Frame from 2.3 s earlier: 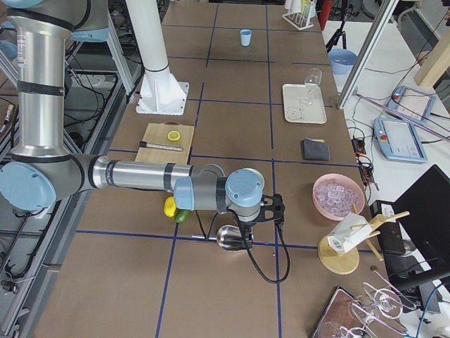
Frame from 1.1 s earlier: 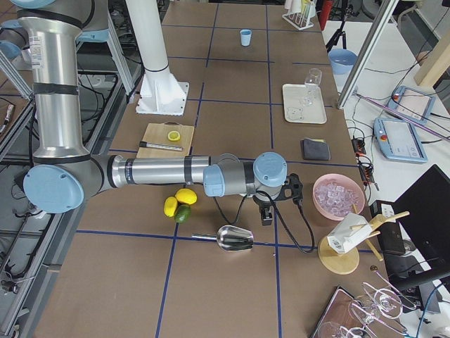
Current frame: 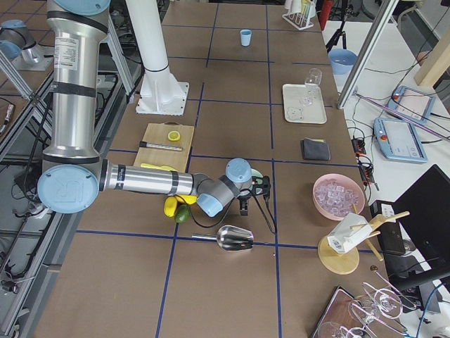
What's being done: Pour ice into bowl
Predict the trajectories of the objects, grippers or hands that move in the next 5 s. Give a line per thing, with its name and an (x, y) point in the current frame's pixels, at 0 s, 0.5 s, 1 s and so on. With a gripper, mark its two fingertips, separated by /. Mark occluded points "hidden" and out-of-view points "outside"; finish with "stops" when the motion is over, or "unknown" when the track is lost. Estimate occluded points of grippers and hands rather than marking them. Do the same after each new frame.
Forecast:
light green bowl: (251, 180) (251, 180) (252, 171) (258, 139) (263, 107) (256, 85) (247, 72) stops
robot's left gripper: outside outside outside (260, 4)/(257, 10) (246, 11)/(242, 16) (242, 17)/(240, 23) (237, 29)/(236, 35) (241, 32)/(241, 39) (244, 33)/(244, 41) (246, 39)/(246, 46) (248, 37)/(248, 44)
robot's right gripper: (245, 191)/(245, 210) (245, 188)/(245, 205) (246, 185)/(245, 188) (250, 169)/(250, 170) (258, 117)/(258, 118) (249, 88)/(249, 89) (243, 78)/(243, 78) stops

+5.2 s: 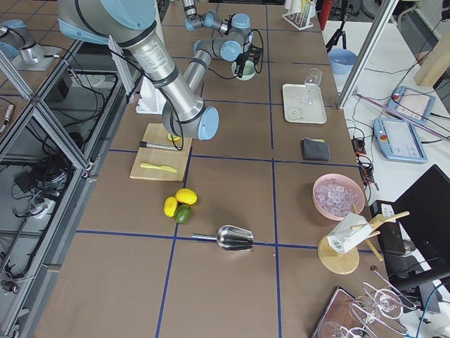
light blue cup: (245, 37) (250, 34) (255, 30) (257, 29) (257, 33) (256, 37) hidden hidden hidden hidden hidden
robot's left gripper: (249, 36)/(249, 43) (254, 36)/(254, 41) (259, 29)/(259, 34) (262, 24)/(262, 30) (265, 25)/(264, 32) (264, 32)/(262, 40) (254, 42)/(252, 52) stops
robot's right gripper: (240, 77)/(240, 77) (239, 79)/(239, 79) (239, 82)/(239, 82) (242, 79)/(241, 81) (247, 63)/(245, 74) (250, 67)/(247, 80) (249, 80)/(246, 93) stops

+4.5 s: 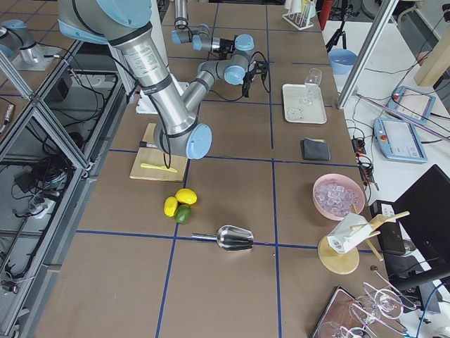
light blue cup: hidden hidden hidden hidden (247, 39) (245, 36) (244, 32) (242, 28) (241, 23) stops
robot's left gripper: (252, 45)/(249, 54) (252, 44)/(250, 51) (252, 43)/(250, 48) (252, 43)/(250, 48) (252, 40)/(250, 46) (251, 37)/(247, 44) (250, 33)/(245, 41) (248, 27)/(242, 37) (247, 21)/(242, 31) (244, 18)/(239, 27) (241, 24)/(237, 29)

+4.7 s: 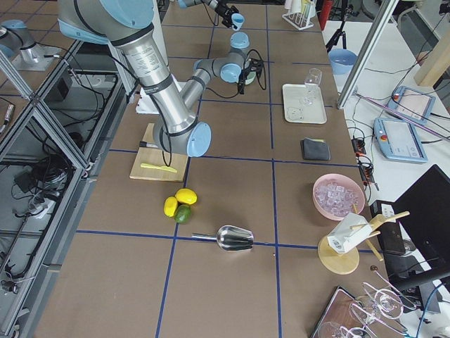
light blue cup: (237, 21) (240, 24) (243, 27) (246, 31) (247, 36) stops
robot's left gripper: (242, 21)/(237, 28) (241, 26)/(238, 30) (246, 26)/(245, 29) (249, 30)/(249, 35) (250, 34)/(250, 39) (249, 32)/(249, 40) (248, 30)/(247, 39) (247, 25)/(246, 33) (249, 22)/(247, 30) (252, 18)/(250, 27) (259, 10)/(255, 21)
robot's right gripper: (245, 80)/(242, 93) (245, 79)/(242, 92) (245, 78)/(242, 92) (245, 78)/(242, 92) (243, 76)/(240, 90) (242, 74)/(240, 87) (245, 73)/(243, 84) (244, 74)/(242, 85) (242, 79)/(241, 87) (242, 80)/(242, 81) (244, 75)/(244, 76)

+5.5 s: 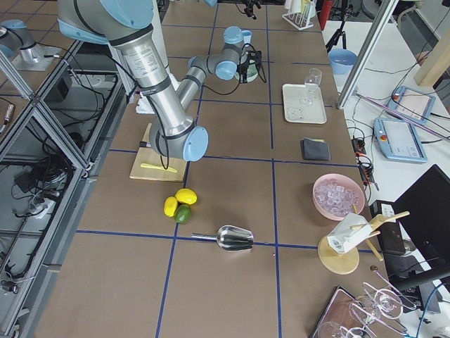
light green bowl: (247, 71) (250, 97) (247, 140) (242, 170) (240, 182) (240, 182) (240, 182) (240, 182) hidden hidden hidden
robot's left gripper: (261, 8)/(256, 19) outside/(265, 6) outside/(263, 6) outside/(263, 6) outside/(263, 6) outside/(263, 6) outside/(263, 5) outside/(262, 3) outside outside outside
robot's right gripper: (245, 82)/(245, 82) (249, 107)/(249, 108) (246, 152)/(246, 153) (241, 183)/(241, 184) (240, 188)/(240, 198) (243, 196)/(246, 216) (245, 197)/(252, 218) (241, 198)/(246, 222) (242, 197)/(246, 221) (239, 198)/(243, 222) (237, 203)/(239, 228)

